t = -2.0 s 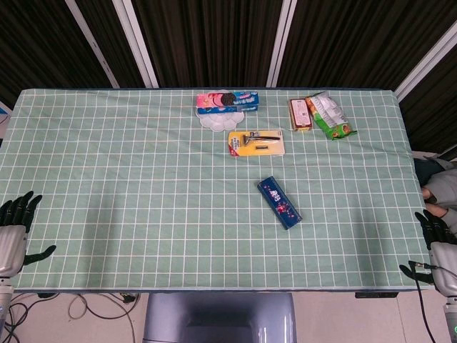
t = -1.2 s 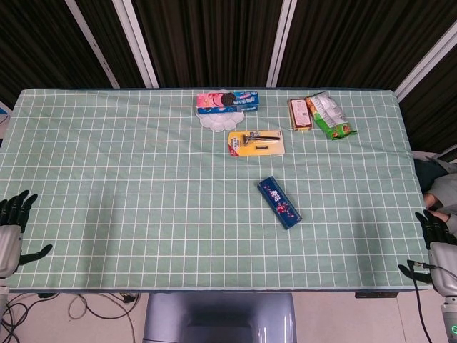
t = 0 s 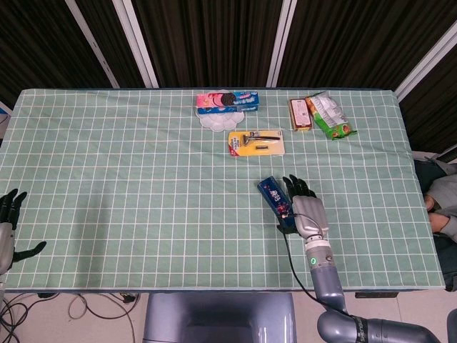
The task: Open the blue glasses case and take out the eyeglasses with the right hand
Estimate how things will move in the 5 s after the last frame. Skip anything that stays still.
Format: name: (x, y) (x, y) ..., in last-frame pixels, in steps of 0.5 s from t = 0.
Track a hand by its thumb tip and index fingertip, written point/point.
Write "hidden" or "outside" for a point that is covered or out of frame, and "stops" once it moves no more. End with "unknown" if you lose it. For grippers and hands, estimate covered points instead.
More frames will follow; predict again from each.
blue glasses case: (279, 203) (279, 203) (281, 199) (284, 199) (284, 199) (284, 198) (284, 197) (284, 198) (286, 198) stops
right robot hand: (277, 227)/(283, 177) (272, 224)/(278, 178) (286, 217)/(294, 171) (299, 211)/(307, 166) (289, 211)/(294, 174) (278, 208)/(282, 176) (270, 206)/(273, 178) (268, 205)/(268, 181) (269, 205)/(269, 182) stops

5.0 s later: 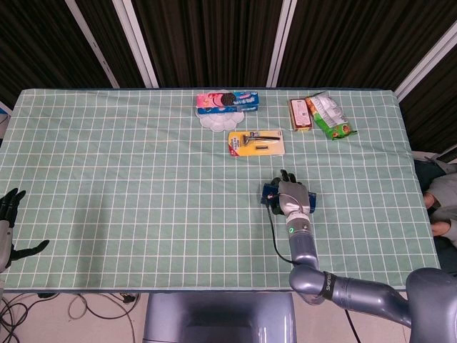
blue glasses case: (288, 198) (296, 197) (302, 194) (303, 189) (303, 188) (303, 188) (302, 188) (297, 189) (294, 195) (298, 201) (301, 204)
wire-rimmed eyeglasses: hidden hidden hidden (301, 197) (301, 197) (301, 197) (301, 197) (298, 199) (302, 203) (309, 205) (312, 205)
right robot hand: (272, 205)/(271, 183) (280, 202)/(280, 179) (288, 198)/(290, 170) (289, 194)/(296, 153) (277, 199)/(279, 158) (280, 213)/(282, 182) (278, 220)/(280, 190) (278, 224)/(278, 196) (290, 232)/(291, 208) (307, 234)/(310, 210) (312, 224)/(322, 187)

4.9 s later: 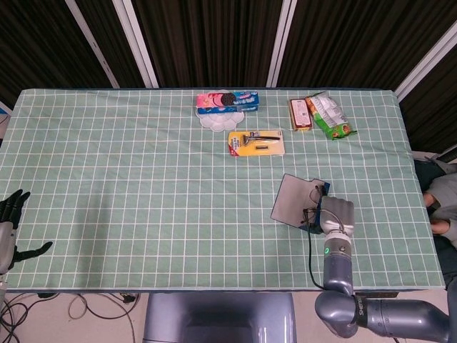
blue glasses case: (301, 204) (301, 204) (304, 207) (310, 211) (313, 213) (313, 213) (313, 213) (313, 213) (311, 214) (313, 226) (313, 232)
wire-rimmed eyeglasses: (312, 205) (312, 205) (315, 207) (320, 207) (322, 207) (322, 207) (322, 207) (322, 207) (320, 207) (315, 215) (312, 219)
right robot hand: (312, 225)/(321, 189) (311, 221)/(323, 182) (320, 225)/(333, 186) (335, 225)/(349, 185) (343, 221)/(361, 181) (339, 207)/(354, 173) (334, 200)/(344, 174) (326, 204)/(333, 184) (315, 208)/(320, 189) (298, 218)/(301, 198) (291, 223)/(293, 203)

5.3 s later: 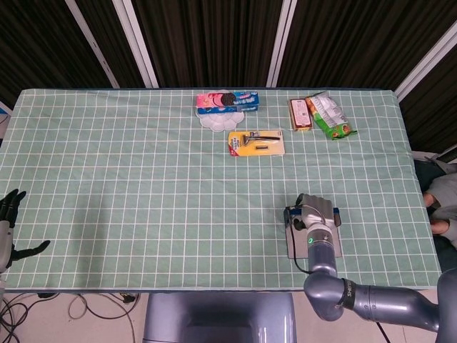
blue glasses case: (313, 232) (314, 235) (314, 235) (314, 235) (314, 235) (313, 236) (310, 232) (300, 222) (291, 212) (287, 204) (285, 199)
wire-rimmed eyeglasses: (312, 219) (312, 222) (312, 222) (312, 222) (312, 222) (312, 222) (308, 219) (299, 209) (291, 200) (288, 195) (290, 201)
right robot hand: (295, 221)/(298, 202) (303, 220)/(304, 204) (308, 220)/(310, 204) (309, 220)/(311, 204) (310, 219)/(312, 206) (311, 219)/(313, 208) (309, 216)/(310, 205) (299, 208)/(299, 196) (290, 199)/(291, 187) (286, 193)/(287, 180) (285, 188)/(287, 175)

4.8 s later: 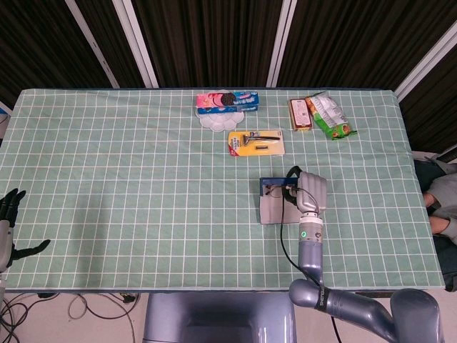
wire-rimmed eyeglasses: (287, 191) (293, 214) (295, 218) (295, 220) (296, 220) (296, 220) (296, 220) (296, 220) (296, 220) (298, 218) (294, 214)
right robot hand: (285, 189)/(287, 177) (284, 186)/(287, 173) (284, 189)/(288, 173) (284, 198)/(290, 172) (298, 215)/(302, 197) (297, 220)/(300, 204) (295, 221)/(297, 208) (296, 222)/(298, 212) (297, 222)/(299, 213) (299, 220)/(300, 214) (295, 218)/(295, 212)

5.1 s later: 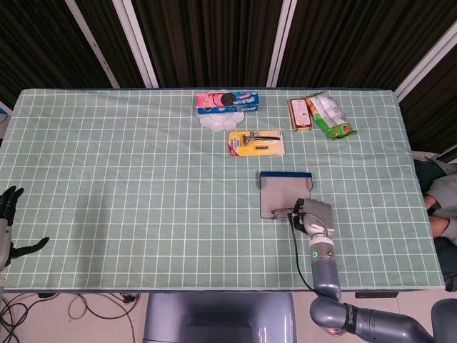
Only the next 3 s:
wire-rimmed eyeglasses: (293, 214) (267, 219) (241, 223) (236, 227) stops
right robot hand: (294, 218)/(294, 212) (267, 223)/(268, 216) (241, 226)/(241, 220) (235, 231)/(237, 220) (243, 230)/(249, 201) (287, 228)/(294, 187) (333, 237)/(340, 184)

